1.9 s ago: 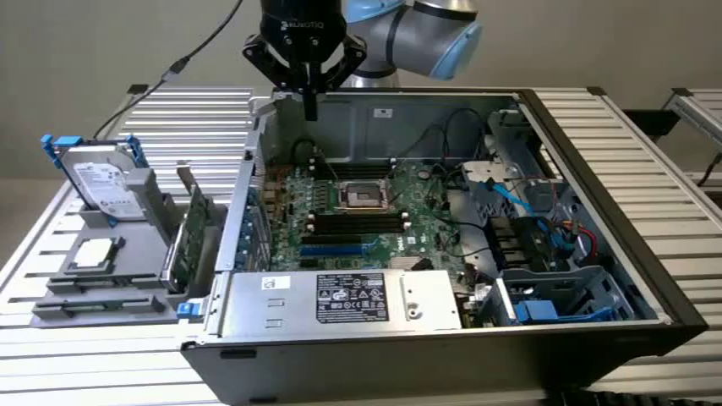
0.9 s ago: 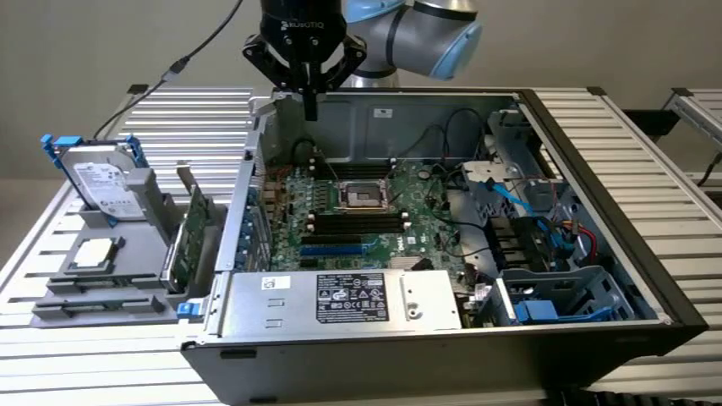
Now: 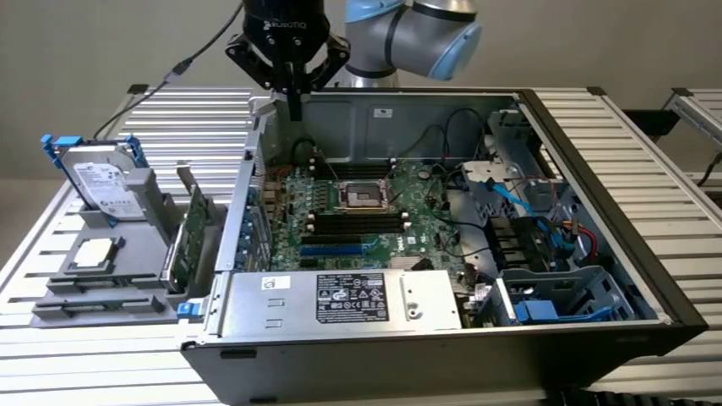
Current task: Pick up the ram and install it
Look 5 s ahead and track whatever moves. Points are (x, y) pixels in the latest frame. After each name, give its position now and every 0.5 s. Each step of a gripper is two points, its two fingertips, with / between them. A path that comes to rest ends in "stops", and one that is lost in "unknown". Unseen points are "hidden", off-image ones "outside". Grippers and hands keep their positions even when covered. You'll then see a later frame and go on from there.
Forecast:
gripper: (298, 118)/(297, 118) (280, 117)/(280, 117) (262, 118)/(261, 118) (243, 119)/(243, 119) (225, 119)/(224, 119) (206, 119)/(205, 119) (186, 119)/(186, 119) (167, 120)/(167, 120) (148, 121)/(148, 121) (129, 122)/(129, 122) (110, 124)/(109, 124)

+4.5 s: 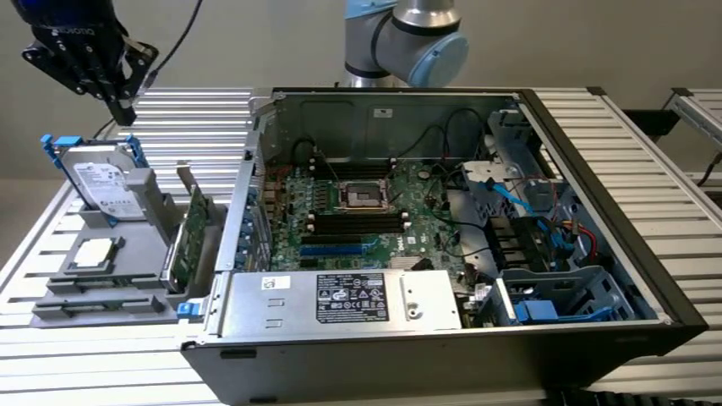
gripper: (129, 122)/(129, 122) (110, 124)/(109, 124) (97, 129)/(96, 129) (84, 134)/(83, 134) (71, 139)/(71, 139) (60, 145)/(60, 145) (54, 148)/(53, 148) (48, 153)/(47, 153) (41, 161)/(41, 161) (36, 169)/(35, 169) (34, 174)/(33, 174)

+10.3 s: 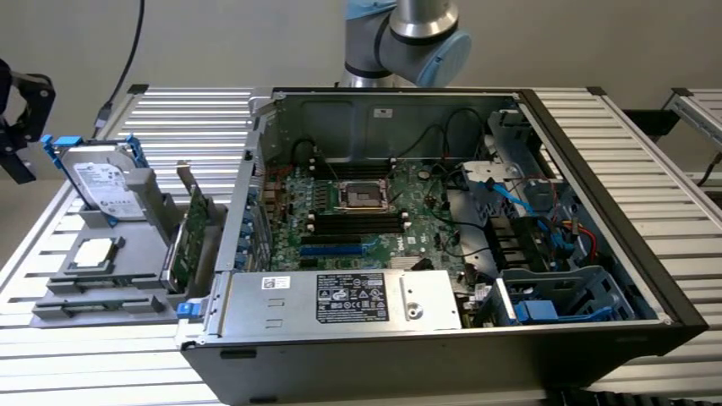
gripper: (29, 179)/(28, 179) (28, 179)/(27, 180) (27, 180)/(26, 180) (26, 180)/(25, 181) (23, 181)/(22, 182) (20, 186)/(20, 186) (20, 189)/(20, 189) (21, 192)/(21, 192) (22, 194)/(21, 194) stops

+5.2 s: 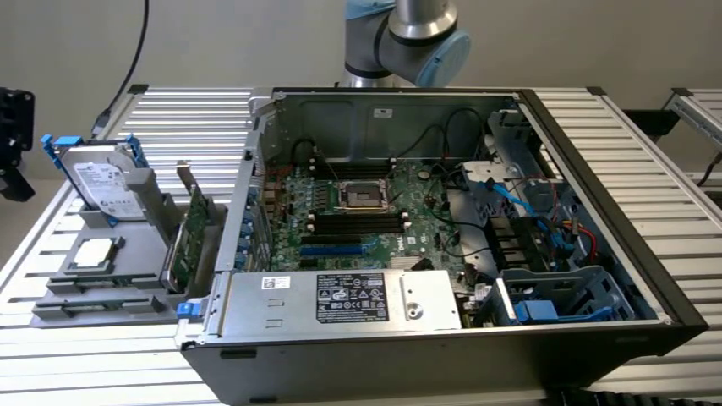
gripper: (23, 198)/(23, 199) (24, 200)/(24, 201) (22, 203)/(21, 203) (21, 204)/(21, 204) (21, 204)/(20, 205) (26, 198)/(16, 212) (31, 203)/(18, 222) (33, 213)/(20, 232) (34, 226)/(20, 246) (45, 233)/(32, 253) (62, 238)/(51, 258)

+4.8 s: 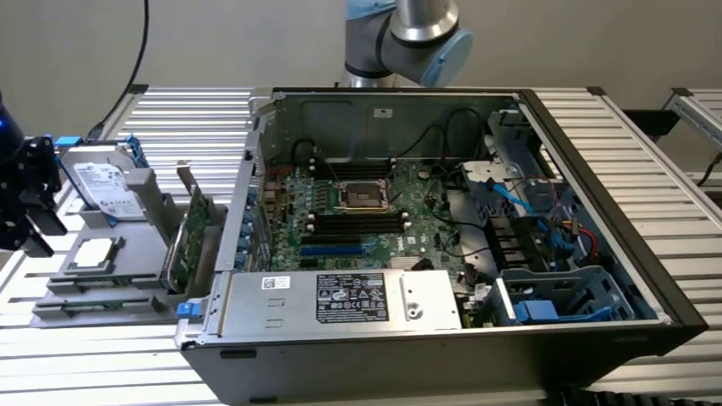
gripper: (57, 236)/(45, 256) (66, 241)/(54, 261) (70, 246)/(59, 265) (74, 249)/(64, 269) (78, 252)/(69, 271) (83, 256)/(73, 276) (86, 261)/(78, 280) (90, 265)/(81, 284) (93, 269)/(85, 288) (97, 274)/(89, 293) (99, 279)/(92, 298)

